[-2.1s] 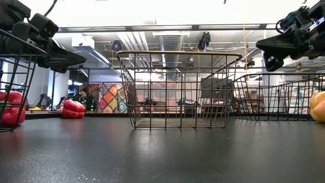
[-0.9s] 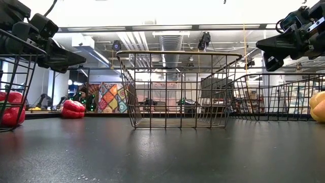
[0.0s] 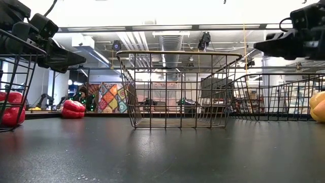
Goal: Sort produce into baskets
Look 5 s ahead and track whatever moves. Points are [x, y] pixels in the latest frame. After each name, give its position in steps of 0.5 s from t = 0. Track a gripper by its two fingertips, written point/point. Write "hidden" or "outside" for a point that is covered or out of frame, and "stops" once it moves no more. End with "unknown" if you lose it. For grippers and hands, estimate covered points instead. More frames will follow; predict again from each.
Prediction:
orange: [322, 110] [322, 110] [322, 110] [322, 110] [322, 110] [322, 110] [322, 110] [323, 111] [324, 111] [314, 87] [284, 59]
right gripper: [253, 46]/[255, 47] [260, 22]/[262, 23] [258, 2]/[264, 0] [276, 15]/[288, 12] [308, 48]/[324, 47] [316, 75]/[324, 78] [319, 91]/[324, 96] [322, 99]/[324, 104] [322, 105]/[324, 108] [309, 84]/[322, 91] [275, 59]/[295, 63]

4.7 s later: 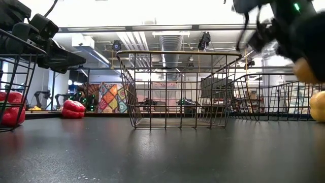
orange: [308, 70] [268, 51] [246, 46] [248, 61] [250, 76] [261, 93] [261, 104] [262, 106] [263, 108] stops
right gripper: [300, 69]/[321, 79] [258, 53]/[277, 53] [234, 50]/[252, 44] [237, 65]/[255, 60] [240, 80]/[258, 77] [252, 97]/[271, 94] [248, 98]/[267, 100] [243, 78]/[263, 83] [237, 59]/[258, 67] [241, 41]/[266, 52] [257, 26]/[293, 38]

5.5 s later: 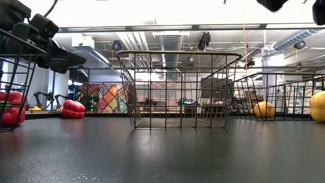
left gripper: [86, 60]/[84, 62] [84, 31]/[82, 32] [83, 16]/[80, 17] [83, 66]/[80, 65] [81, 86]/[75, 84] [79, 100]/[68, 96] [80, 104]/[72, 101] [78, 108]/[71, 104] [76, 109]/[67, 105] [77, 108]/[70, 105] [72, 104]/[67, 103]
right gripper: [273, 12]/[319, 25] [287, 24]/[322, 27] [298, 33]/[324, 27] [294, 30]/[324, 19] outside outside outside outside outside outside outside

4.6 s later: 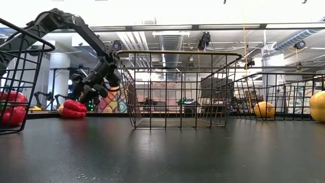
left gripper: [78, 107]/[71, 104] [70, 104]/[67, 102] [68, 105]/[64, 103] [72, 104]/[68, 102] [78, 101]/[75, 100] [74, 99]/[72, 98] [73, 102]/[70, 101] [73, 104]/[70, 102] [80, 102]/[77, 101] [78, 102]/[75, 101] [79, 103]/[72, 101]

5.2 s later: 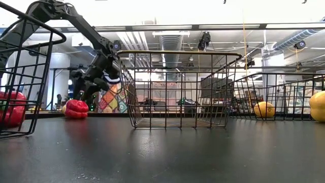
black wire basket: [25, 73] [26, 72] [30, 70] [32, 70] [32, 70] [32, 70] [32, 70] [33, 70] [34, 70] [37, 71] [50, 74]
left gripper: [80, 103]/[72, 101] [81, 107]/[70, 105] [78, 102]/[68, 98] [83, 99]/[70, 93] [94, 91]/[77, 89] [90, 96]/[75, 95] [89, 97]/[75, 96] [87, 100]/[73, 98] [96, 95]/[82, 94] [82, 102]/[72, 98] [87, 108]/[76, 104]
right gripper: outside outside outside outside outside [317, 37]/[324, 40] [256, 34]/[268, 39] [260, 38]/[267, 44] [259, 14]/[261, 15] [255, 5]/[258, 7] [251, 7]/[257, 12]

